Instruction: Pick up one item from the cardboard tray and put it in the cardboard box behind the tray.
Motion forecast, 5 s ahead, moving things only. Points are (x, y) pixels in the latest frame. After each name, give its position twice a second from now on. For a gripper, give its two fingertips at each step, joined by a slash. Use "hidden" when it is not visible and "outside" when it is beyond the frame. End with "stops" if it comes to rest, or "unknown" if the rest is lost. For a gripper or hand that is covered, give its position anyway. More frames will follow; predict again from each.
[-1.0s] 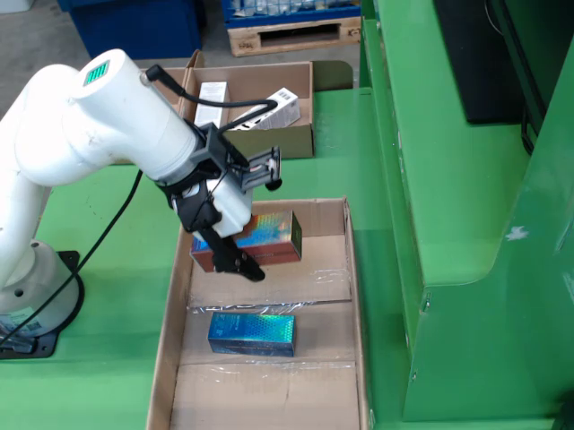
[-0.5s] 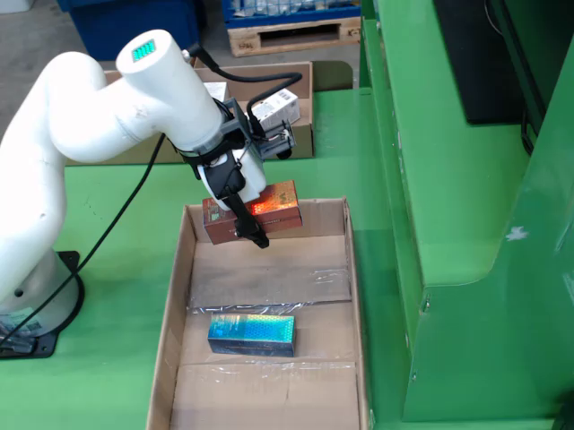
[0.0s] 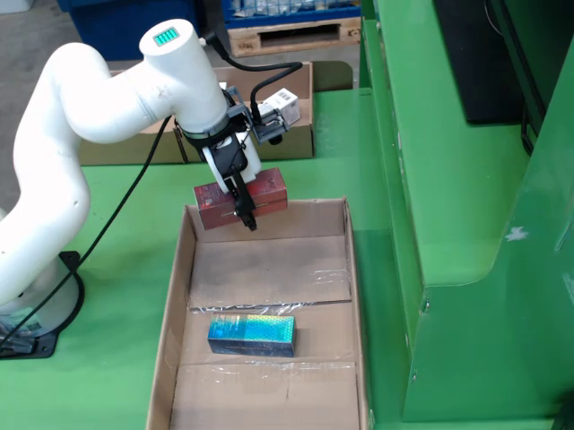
shiny red carton: (240, 198) (229, 159) (201, 102) (170, 80) (143, 72) (117, 68) (92, 67) (71, 66) (44, 68) (39, 70) (38, 71)
robot's right gripper: (240, 198)/(249, 221) (226, 158)/(240, 178) (199, 105)/(218, 121) (168, 88)/(188, 100) (141, 82)/(163, 91) (113, 79)/(137, 85) (90, 81)/(115, 84) (68, 83)/(94, 84) (42, 88)/(69, 87) (36, 90)/(62, 89) (35, 90)/(62, 89)

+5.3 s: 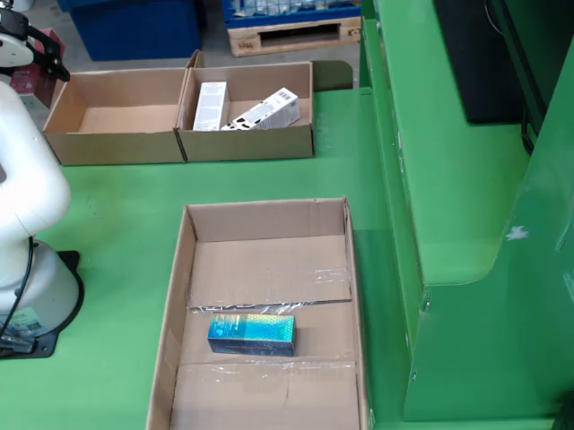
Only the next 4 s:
shiny red carton: (38, 71) (39, 69) (50, 76) (63, 75) (96, 76) (135, 79) (173, 82) stops
robot's right gripper: (35, 90)/(62, 89) (40, 88)/(67, 87) (45, 89)/(73, 88) (55, 90)/(83, 91) (73, 61)/(103, 61) (124, 62)/(153, 60) (165, 86)/(193, 87) (166, 90)/(194, 92) (166, 90)/(194, 92)

